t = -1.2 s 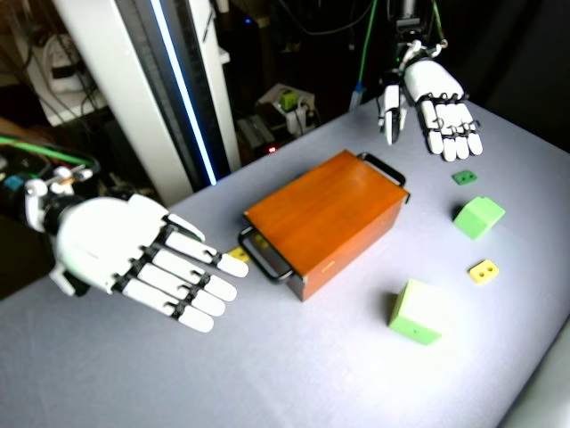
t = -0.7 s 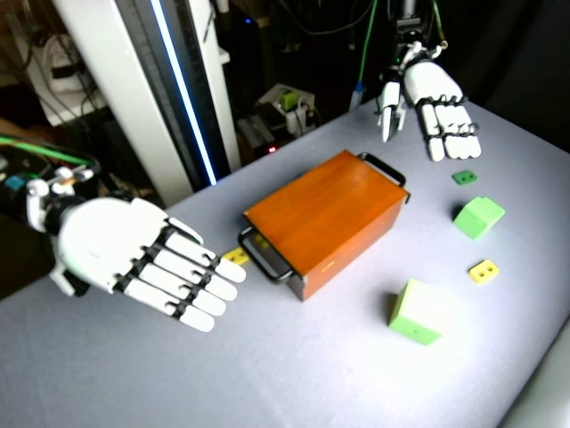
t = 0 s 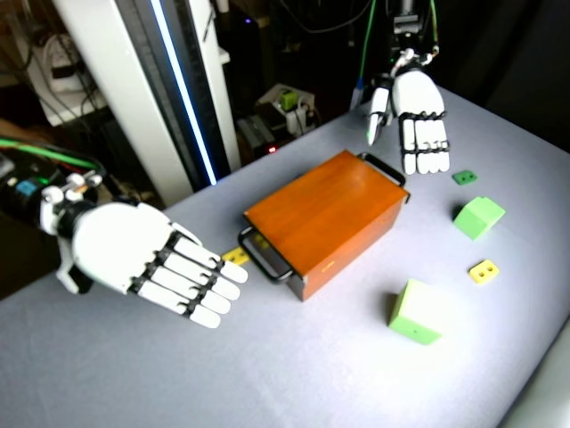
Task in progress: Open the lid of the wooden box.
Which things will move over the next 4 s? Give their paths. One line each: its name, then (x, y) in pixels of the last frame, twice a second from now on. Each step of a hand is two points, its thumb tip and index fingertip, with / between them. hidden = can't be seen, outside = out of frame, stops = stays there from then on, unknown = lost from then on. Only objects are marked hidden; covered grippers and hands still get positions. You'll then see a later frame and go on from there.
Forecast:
wooden box with hinged lid: (325, 223) (325, 223) (325, 223) (325, 223) (325, 223) (327, 220) (335, 216) (352, 231) (367, 265)
left white robot hand: (202, 246)/(246, 277) (206, 250)/(248, 284) (220, 251)/(261, 279) (227, 251)/(266, 276) (228, 250)/(265, 274) (228, 245)/(268, 269) (230, 239)/(277, 263) (236, 239)/(286, 266) (246, 243)/(297, 274)
right white robot hand: (370, 144)/(410, 173) (357, 143)/(393, 175) (357, 143)/(392, 175) (353, 145)/(386, 175) (352, 147)/(384, 176) (354, 145)/(386, 170) (364, 142)/(400, 162) (382, 149)/(427, 163) (394, 152)/(449, 163)

